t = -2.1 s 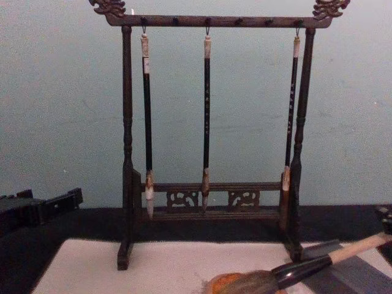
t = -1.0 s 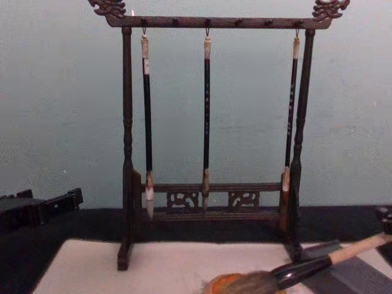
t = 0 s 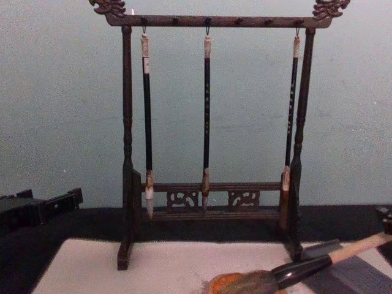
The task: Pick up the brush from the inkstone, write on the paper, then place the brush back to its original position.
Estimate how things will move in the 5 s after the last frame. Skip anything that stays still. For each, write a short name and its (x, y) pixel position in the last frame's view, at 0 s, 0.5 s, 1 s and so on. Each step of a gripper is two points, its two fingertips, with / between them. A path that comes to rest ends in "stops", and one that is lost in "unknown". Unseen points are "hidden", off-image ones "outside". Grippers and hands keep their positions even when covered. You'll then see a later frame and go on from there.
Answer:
right gripper: (378, 209)/(379, 216) (379, 210)/(379, 217) (381, 215)/(381, 222) (386, 224)/(385, 233) (390, 229)/(390, 238) outside outside outside outside (379, 213)/(391, 253) (372, 216)/(390, 257)

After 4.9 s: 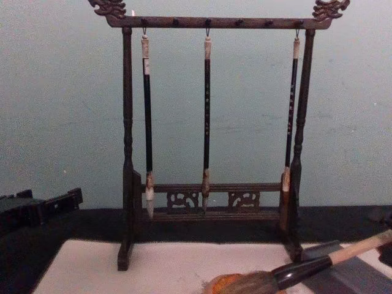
large calligraphy brush with wooden handle: (311, 265) (311, 265) (311, 265) (311, 266) (313, 268) (313, 269) (313, 254) (313, 236) (299, 225) (281, 229) (241, 239)
right gripper: (373, 216)/(391, 257) (366, 216)/(381, 258) (364, 217)/(375, 257) (366, 222)/(374, 252) (369, 230)/(378, 247) (370, 230)/(378, 247) (373, 210)/(379, 224) (378, 185)/(379, 194) (361, 156)/(361, 165) (316, 157)/(312, 167) (268, 165)/(263, 176)

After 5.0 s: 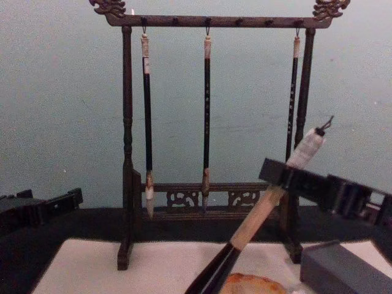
large calligraphy brush with wooden handle: (241, 239) (247, 261) (278, 264) (308, 255) (289, 245) (257, 267) (256, 283) (303, 286) (334, 265) (292, 237) (303, 251)
right gripper: (268, 165)/(263, 176) (273, 195)/(269, 206) (305, 203)/(300, 214) (341, 188)/(337, 199) (328, 171)/(324, 181) (287, 199)/(282, 212) (283, 217)/(279, 230) (336, 219)/(332, 231) (380, 190)/(376, 200) (342, 155)/(337, 167) (348, 173)/(344, 185)

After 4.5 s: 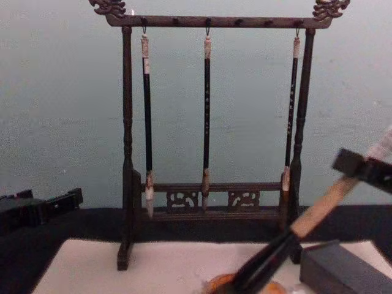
large calligraphy brush with wooden handle: (292, 237) (303, 251) (313, 265) (318, 264) (313, 240) (309, 216) (308, 219) (311, 237) (312, 249) (314, 255) (315, 259)
right gripper: (342, 155)/(337, 167) (348, 173)/(344, 185) (355, 191)/(351, 202) (361, 192)/(357, 203) (366, 167)/(362, 178) (370, 142)/(367, 152) (370, 152)/(367, 161) (369, 175)/(367, 184) (369, 191)/(367, 199) (372, 200)/(371, 208) (374, 208)/(373, 216)

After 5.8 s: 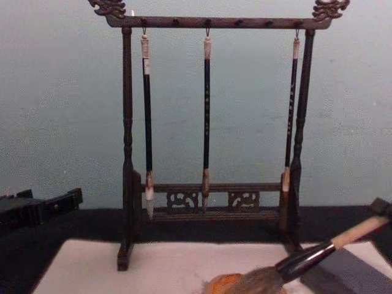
large calligraphy brush with wooden handle: (317, 254) (314, 260) (311, 265) stops
right gripper: (377, 203)/(375, 211) (372, 213)/(372, 221) (370, 222)/(377, 233) (372, 221)/(382, 236) (373, 220)/(387, 238) (375, 219)/(391, 241) outside (390, 230)/(391, 238) (365, 239)/(365, 248) (340, 249)/(338, 258) (339, 251)/(337, 260)

